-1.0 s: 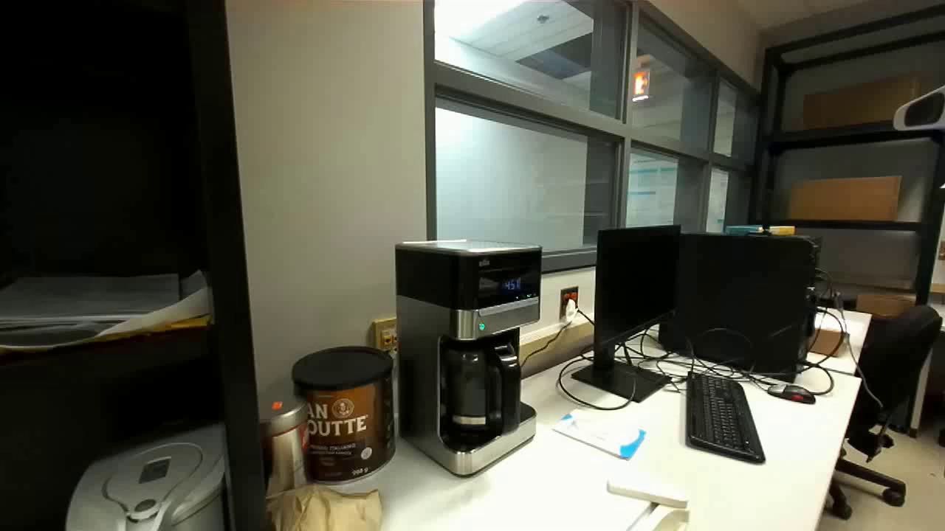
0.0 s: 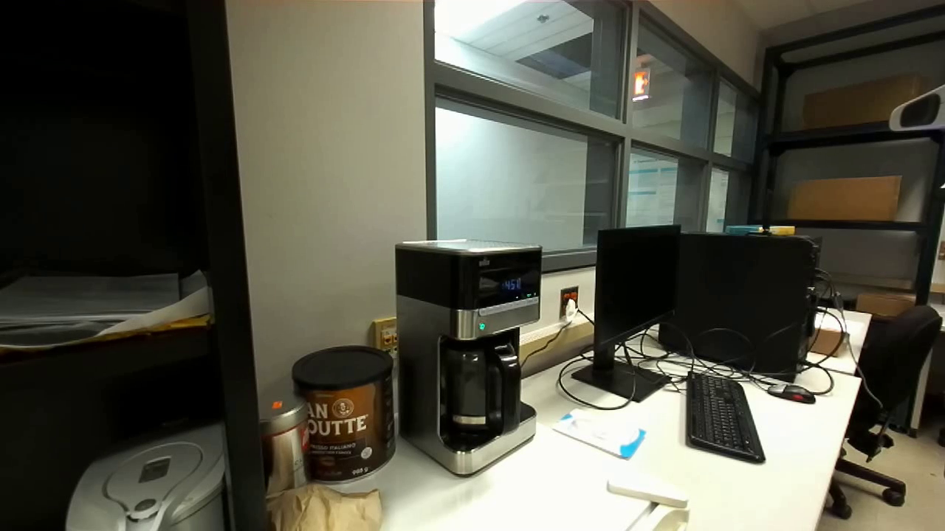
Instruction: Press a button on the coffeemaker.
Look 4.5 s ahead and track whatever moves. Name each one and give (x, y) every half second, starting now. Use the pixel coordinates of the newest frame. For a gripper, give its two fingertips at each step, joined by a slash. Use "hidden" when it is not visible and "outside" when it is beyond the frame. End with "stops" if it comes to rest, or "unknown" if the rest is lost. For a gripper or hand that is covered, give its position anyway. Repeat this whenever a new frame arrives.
gripper: outside (877, 303)/(893, 342) (764, 290)/(772, 323) (675, 298)/(677, 309) (610, 303)/(610, 303) (572, 304)/(572, 305) (551, 304)/(551, 305) (541, 304)/(541, 304) stops

